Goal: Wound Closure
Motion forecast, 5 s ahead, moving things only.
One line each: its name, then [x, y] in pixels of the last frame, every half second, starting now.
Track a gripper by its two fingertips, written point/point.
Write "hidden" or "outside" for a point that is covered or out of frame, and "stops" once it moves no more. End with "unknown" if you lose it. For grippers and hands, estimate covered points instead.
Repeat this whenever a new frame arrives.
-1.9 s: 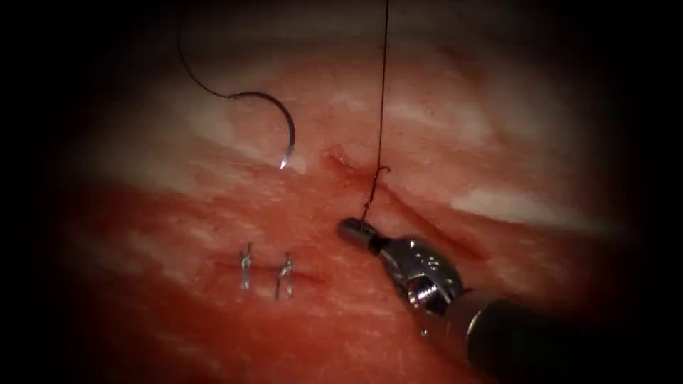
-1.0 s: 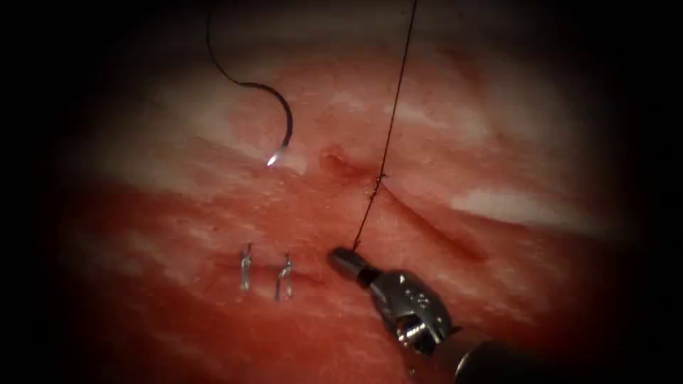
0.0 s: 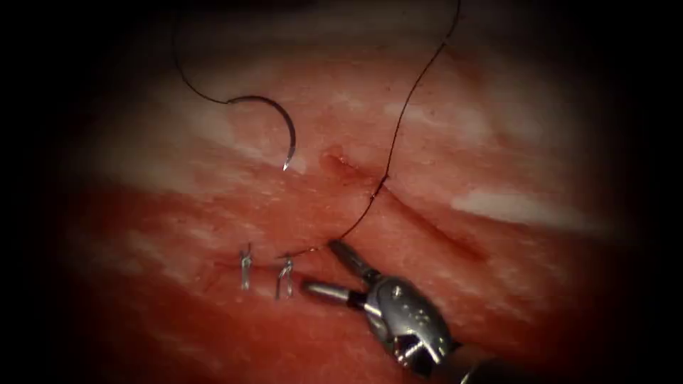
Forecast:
curved suture needle: [281, 113] [269, 126] [256, 138] [255, 151] [255, 149] [254, 135] [252, 132] [251, 129] [246, 132] [243, 135] [244, 129]
black suture thread: [418, 81] [391, 110] [363, 138] [351, 160] [338, 170] [324, 169] [324, 169] [325, 170] [321, 173] [310, 179] [279, 193]
left gripper: outside outside [332, 151]/[332, 161] [329, 165]/[328, 173] [324, 170]/[323, 177] [319, 162]/[318, 169] [317, 160]/[316, 167] [315, 158]/[315, 166] [309, 160]/[308, 167] [300, 167]/[299, 175] [273, 190]/[272, 197]
right gripper: [331, 242]/[303, 286] [354, 193]/[337, 220] [376, 144]/[370, 154] [363, 122]/[360, 129] [340, 125]/[339, 141] [317, 147]/[321, 183] [324, 172]/[338, 213] [309, 209]/[328, 247] [302, 232]/[312, 253] [308, 239]/[311, 247] [327, 214]/[329, 223]

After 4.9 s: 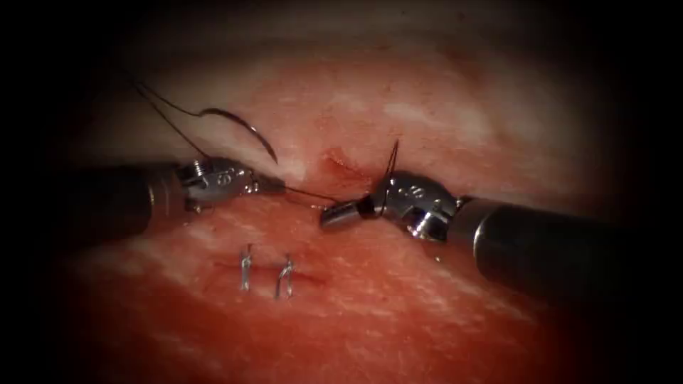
curved suture needle: [245, 127] [236, 140] [227, 152] [223, 156] hidden hidden hidden hidden hidden hidden hidden
black suture thread: [288, 189] [242, 212] [196, 234] [170, 239] [182, 236] [203, 233] [224, 230] [232, 251] [239, 272] [253, 276] [288, 213]
left gripper: [285, 185]/[284, 192] [226, 211]/[225, 219] [167, 237]/[167, 245] [111, 249]/[111, 256] [90, 256]/[90, 262] [77, 262]/[77, 267] [64, 268]/[64, 273] [70, 257]/[70, 264] [76, 247]/[75, 256] [97, 229]/[96, 239] [178, 180]/[178, 191]
right gripper: [321, 217]/[323, 226] [352, 202]/[354, 210] [382, 186]/[384, 194] [390, 180]/[392, 187] [393, 173]/[395, 179] [396, 165]/[397, 171] [399, 158]/[399, 163] [409, 145]/[406, 159] [418, 132]/[412, 154] [424, 125]/[415, 153] [416, 142]/[404, 165]

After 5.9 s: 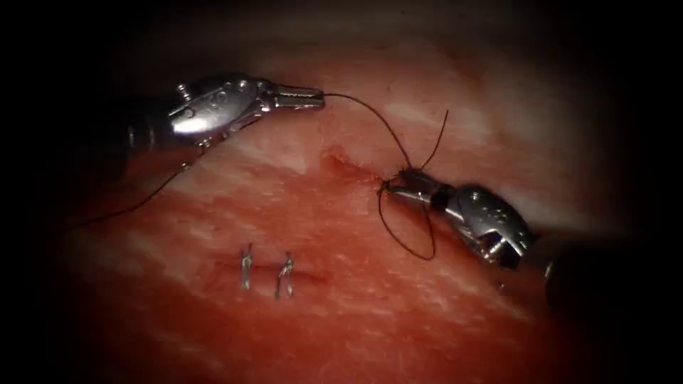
black suture thread: [352, 99] [360, 123] [341, 160] [320, 185] [320, 195] [320, 195] [320, 188] [339, 148] [359, 94] [337, 66] [314, 38]
left gripper: [323, 93]/[324, 105] [350, 118]/[351, 128] [363, 155]/[363, 163] [357, 180]/[357, 188] [355, 192]/[355, 200] [356, 191]/[356, 200] [353, 185]/[353, 193] [358, 143]/[359, 151] [372, 97]/[374, 105] outside outside
right gripper: [400, 173]/[385, 188] [372, 178]/[362, 196] [379, 148]/[360, 186] [402, 125]/[368, 161] [426, 134]/[390, 150] [439, 135]/[409, 143] [430, 134]/[409, 139] [410, 151]/[403, 157] [383, 180]/[375, 187] [364, 199]/[357, 207] [345, 219]/[339, 226]

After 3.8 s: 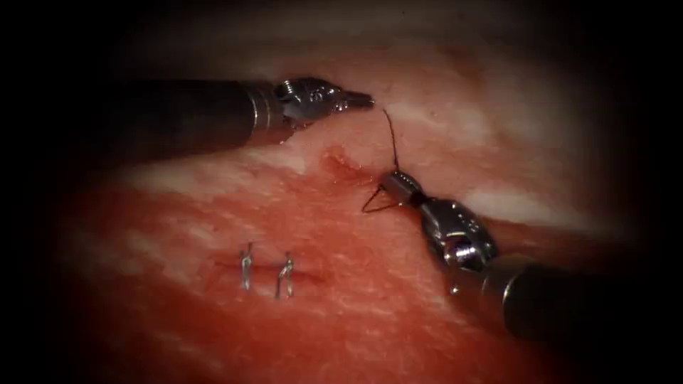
curved suture needle: hidden hidden hidden [168, 204] [221, 192] [273, 179] [277, 180] [281, 180] [282, 195] [279, 220] [279, 228]
black suture thread: [368, 106] [346, 77] [323, 49] [320, 32] [347, 32] [374, 32] [376, 38] [378, 44] [376, 55] [364, 61] [354, 64]
right gripper: [391, 172]/[382, 179] [372, 191]/[364, 199] [353, 211]/[346, 219] [344, 222]/[338, 230] [350, 221]/[344, 229] [356, 220]/[350, 228] [361, 218]/[344, 239] [365, 216]/[339, 250] [384, 201]/[352, 242] [407, 170]/[376, 204] [404, 153]/[375, 183]

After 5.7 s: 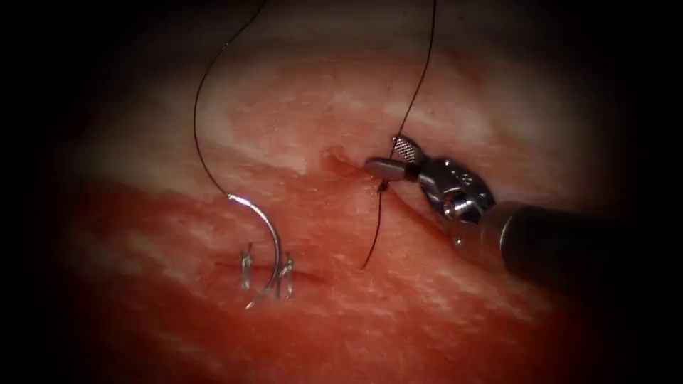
curved suture needle: [273, 244] [274, 244] [274, 244] [275, 247] [275, 255] [276, 262] [275, 267] stops
black suture thread: [341, 64] [341, 64] [341, 64] [342, 65] [344, 67] [347, 70] [366, 65] [411, 49] stops
left gripper: outside outside outside outside outside outside outside [432, 0]/[448, 22] [368, 70]/[379, 144] [382, 197]/[364, 277] [383, 197]/[371, 252]
right gripper: [396, 137]/[366, 164] [372, 132]/[345, 157] [362, 134]/[336, 160] [366, 140]/[341, 167] [385, 148]/[361, 180] [405, 156]/[382, 192] [417, 163]/[394, 202] [418, 167]/[396, 207] [441, 174]/[419, 218] [471, 166]/[449, 211] [436, 165]/[419, 212]

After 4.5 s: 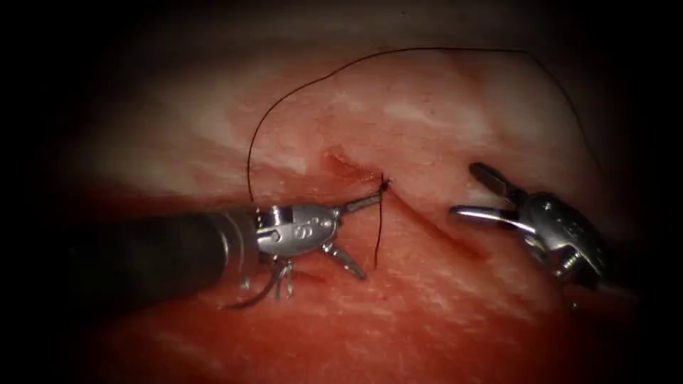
left gripper: [382, 197]/[364, 277] [383, 197]/[371, 252] [384, 196]/[378, 227] [385, 198]/[384, 210] [387, 212]/[385, 224] [388, 222]/[387, 234] [390, 217]/[388, 229] [384, 221]/[382, 231] [356, 221]/[353, 231] [327, 221]/[325, 231] [233, 170]/[231, 181]
right gripper: [471, 166]/[449, 211] [436, 165]/[419, 212] [401, 164]/[389, 212] [370, 164]/[363, 213] [353, 168]/[351, 215] [338, 172]/[339, 218] [331, 177]/[327, 224] [332, 174]/[332, 221] [353, 191]/[350, 240] [375, 209]/[368, 258] [413, 220]/[403, 270]

